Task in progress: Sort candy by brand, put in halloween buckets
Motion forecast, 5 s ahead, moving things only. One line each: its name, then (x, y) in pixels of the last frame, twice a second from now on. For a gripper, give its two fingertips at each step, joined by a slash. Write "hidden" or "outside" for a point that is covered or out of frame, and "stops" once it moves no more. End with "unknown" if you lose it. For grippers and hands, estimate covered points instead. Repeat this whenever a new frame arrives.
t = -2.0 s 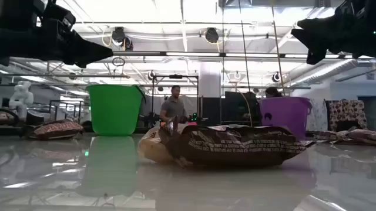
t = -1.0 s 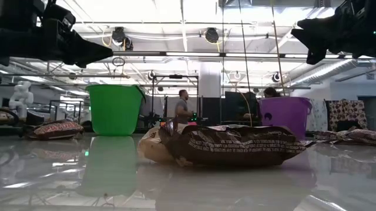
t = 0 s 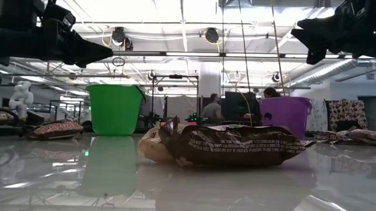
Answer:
robot's left gripper: (113, 54)/(111, 52) (113, 54)/(111, 52) (113, 54)/(111, 52) (113, 54)/(111, 52) (113, 54)/(111, 52) (113, 55)/(111, 50) (118, 45)/(117, 41) (134, 37)/(133, 33) (160, 61)/(159, 59) (165, 73)/(164, 71) (164, 75)/(163, 73)
robot's right gripper: (296, 25)/(291, 32) (296, 25)/(291, 32) (296, 25)/(291, 32) (296, 25)/(291, 32) (297, 24)/(291, 31) (298, 19)/(292, 26) (289, 18)/(286, 26) (305, 71)/(308, 74) (337, 103)/(342, 103) (350, 123)/(355, 121) (350, 130)/(355, 129)

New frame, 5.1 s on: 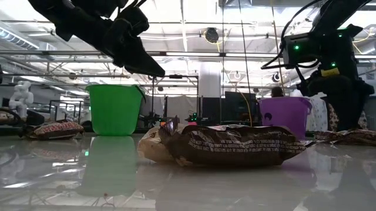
robot's right gripper: (349, 130)/(354, 129) (362, 139)/(365, 138) (349, 130)/(349, 130) (323, 120)/(326, 120) (317, 127)/(325, 126) (319, 142)/(325, 141) (299, 127)/(301, 127) (308, 124)/(311, 126) (372, 116)/(375, 117) outside outside

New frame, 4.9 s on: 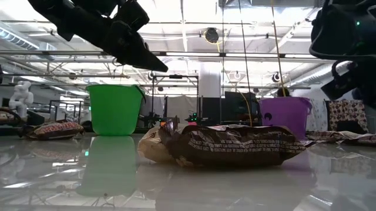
brown candy bar: (367, 139) (368, 139) (360, 121) (321, 89) (271, 78) (278, 90) (280, 94) hidden hidden hidden hidden
robot's left gripper: (167, 69)/(166, 68) (168, 67)/(167, 66) (169, 65)/(168, 65) (156, 71)/(156, 71) (139, 71)/(140, 71) (136, 71)/(138, 70) (137, 71)/(139, 69) (139, 69)/(140, 67) (141, 65)/(142, 63) (142, 61)/(143, 59) (142, 62)/(142, 59)
robot's right gripper: outside outside outside (313, 77)/(313, 77) (276, 84)/(276, 84) (282, 91)/(282, 91) (287, 92)/(288, 92) (298, 89)/(300, 90) (290, 81)/(292, 84) (254, 56)/(250, 62) (298, 85)/(276, 95)

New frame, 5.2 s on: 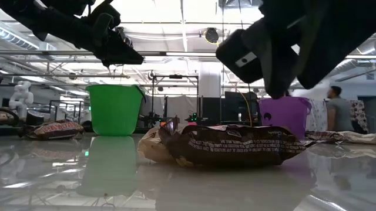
brown candy bar: hidden hidden hidden hidden hidden hidden (259, 68) (280, 87) hidden hidden hidden
robot's right gripper: (298, 88)/(272, 97) (203, 106)/(199, 104) (206, 122)/(203, 119) (211, 135)/(207, 131) (210, 137)/(210, 137) (237, 73)/(237, 73) (265, 60)/(265, 60) (279, 79)/(279, 79) (278, 82)/(279, 80) (276, 44)/(277, 50) (364, 28)/(360, 38)

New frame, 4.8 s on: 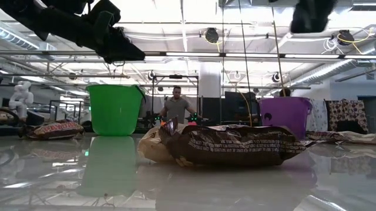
robot's right gripper: (321, 23)/(318, 33) outside outside outside outside outside outside outside (279, 121)/(281, 124) (260, 80)/(262, 79) (274, 89)/(277, 87)

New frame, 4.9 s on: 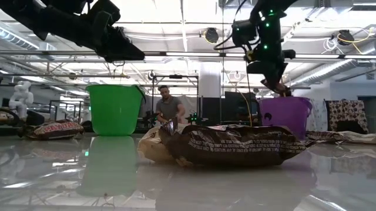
brown candy bar with red lettering: (56, 130) (56, 130) (56, 130) (56, 130) (56, 130) (56, 130) (55, 130) (57, 125) (82, 98) (192, 72) (268, 56)
robot's left gripper: (144, 57)/(144, 55) (135, 56)/(135, 55) (124, 56)/(124, 55) (118, 68)/(119, 68) (114, 71)/(115, 70) (107, 80)/(109, 79) (107, 86)/(109, 86) (114, 79)/(116, 79) (110, 63)/(112, 63) (105, 64)/(106, 63) (117, 61)/(117, 60)
robot's right gripper: (273, 88)/(276, 86) (277, 91)/(282, 87) (264, 85)/(271, 85) (186, 47)/(191, 52) (120, 65)/(127, 66) (68, 110)/(78, 106) (72, 127)/(80, 124) (76, 128)/(76, 128) (103, 96)/(103, 96) (204, 68)/(204, 68) (277, 52)/(277, 52)

